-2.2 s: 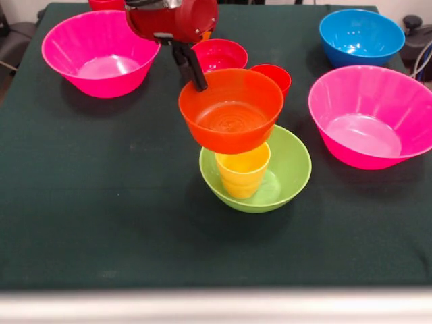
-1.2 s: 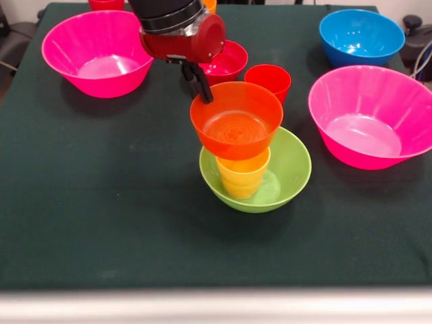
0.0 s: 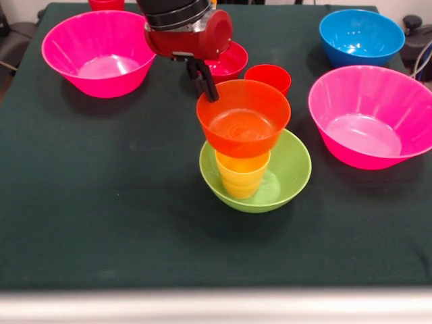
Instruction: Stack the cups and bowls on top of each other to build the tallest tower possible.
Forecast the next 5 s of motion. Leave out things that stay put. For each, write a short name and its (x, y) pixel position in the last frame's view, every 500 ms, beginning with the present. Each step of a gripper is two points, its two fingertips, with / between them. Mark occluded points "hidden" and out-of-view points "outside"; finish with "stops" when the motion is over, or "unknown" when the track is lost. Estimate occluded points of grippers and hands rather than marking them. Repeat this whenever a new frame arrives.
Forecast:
orange bowl: (243, 118) (259, 125) (263, 130) (259, 130) (255, 130) (246, 129) (217, 149) (166, 198) (173, 214) stops
gripper: (213, 101)/(213, 101) (226, 108)/(226, 108) (228, 113)/(228, 113) (222, 112)/(222, 112) (220, 112)/(220, 112) (211, 112)/(211, 112) (203, 110)/(202, 110) (214, 111)/(189, 108) (214, 111)/(189, 107) (191, 120)/(166, 115) (110, 101)/(86, 94)

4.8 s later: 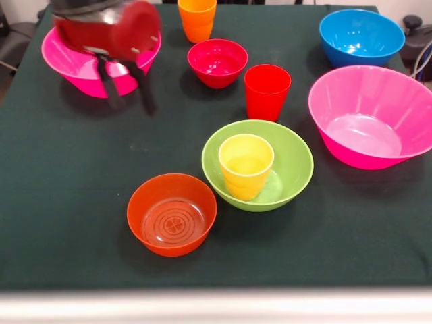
gripper: (143, 114)/(119, 107) (69, 96)/(45, 87) (45, 96)/(22, 86) (43, 96)/(20, 86) (40, 104)/(16, 93) (53, 167)/(30, 153) (91, 224)/(67, 207) (136, 244)/(112, 227) (170, 196)/(145, 184) (153, 159)/(129, 148) (139, 168)/(117, 156)

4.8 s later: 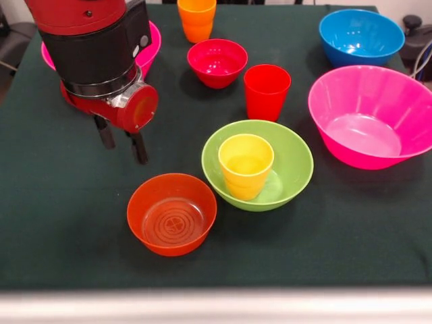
orange bowl: (172, 215) (172, 215) (166, 209) (159, 183) (153, 181) (150, 186) (145, 184) (127, 166) (94, 132) (97, 130) (138, 153)
gripper: (142, 163)/(119, 151) (146, 176)/(123, 164) (160, 184)/(139, 172) (164, 190)/(143, 179) (143, 193)/(133, 188) (130, 192)/(128, 191) (125, 185)/(124, 185) (107, 136)/(107, 136) (78, 100)/(78, 100) (75, 94)/(75, 94) (110, 110)/(110, 110)

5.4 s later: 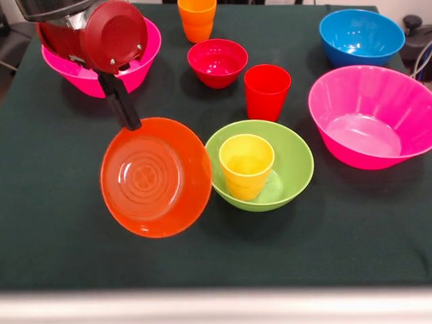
orange bowl: (156, 178) (143, 192) (138, 197) (138, 198) (138, 198) (138, 198) (138, 198) (138, 198) (152, 204) (163, 211) (163, 211)
gripper: (136, 132)/(136, 132) (173, 141)/(173, 141) (221, 136)/(221, 136) (213, 135)/(190, 127) (143, 119)/(115, 104) (97, 136)/(72, 120) (72, 180)/(55, 165) (104, 188)/(88, 175) (133, 175)/(119, 163) (140, 173)/(125, 162) (130, 171)/(114, 160)

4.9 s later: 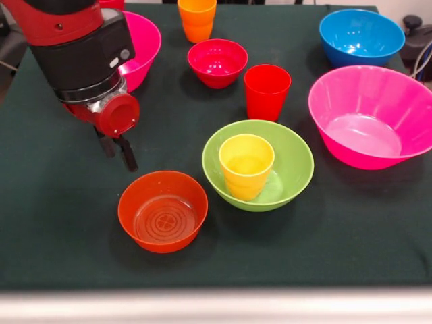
orange bowl: (163, 211) (163, 211) (163, 211) (163, 211) (162, 211) (156, 209) (139, 208) stops
gripper: (132, 171)/(116, 160) (126, 168)/(109, 157) (140, 192)/(120, 180) (156, 206)/(138, 195) (141, 199)/(141, 199) (135, 198)/(127, 193) (141, 197)/(120, 183) (134, 195)/(113, 181) (126, 192)/(105, 178) (126, 193)/(105, 180) (127, 207)/(107, 193)

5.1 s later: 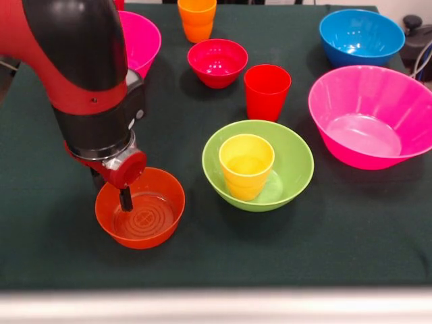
orange bowl: (140, 208) (135, 213) (126, 206) (107, 174) (87, 129) (122, 114) (190, 117) (239, 118) (256, 115) (258, 109) (241, 112)
gripper: (125, 212)/(110, 201) (109, 213)/(109, 213) (101, 204)/(101, 204) (76, 156)/(76, 156) (53, 112)/(53, 112) (91, 103)/(91, 103) (166, 115)/(166, 115) (214, 119)/(214, 119) (226, 108)/(226, 108) (220, 108)/(220, 108) (202, 111)/(202, 111)

